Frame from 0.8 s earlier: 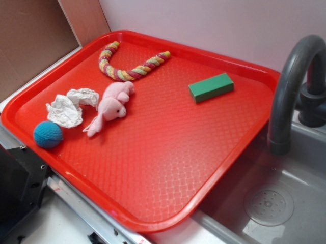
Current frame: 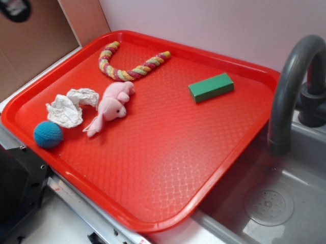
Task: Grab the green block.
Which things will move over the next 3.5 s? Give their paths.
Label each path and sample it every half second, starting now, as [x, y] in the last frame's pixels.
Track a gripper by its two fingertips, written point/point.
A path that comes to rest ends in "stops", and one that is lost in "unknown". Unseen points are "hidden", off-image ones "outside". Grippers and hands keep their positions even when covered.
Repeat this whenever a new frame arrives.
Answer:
green block: [211, 87] [211, 87] [211, 87] [211, 87] [212, 88] [214, 90] [206, 89] [161, 43]
robot's right gripper: outside/[32, 10] [106, 13]/[128, 31] [176, 50]/[194, 70] [195, 67]/[211, 88] [207, 81]/[223, 102] [215, 85]/[226, 101] [201, 80]/[214, 95] [144, 36]/[158, 46]

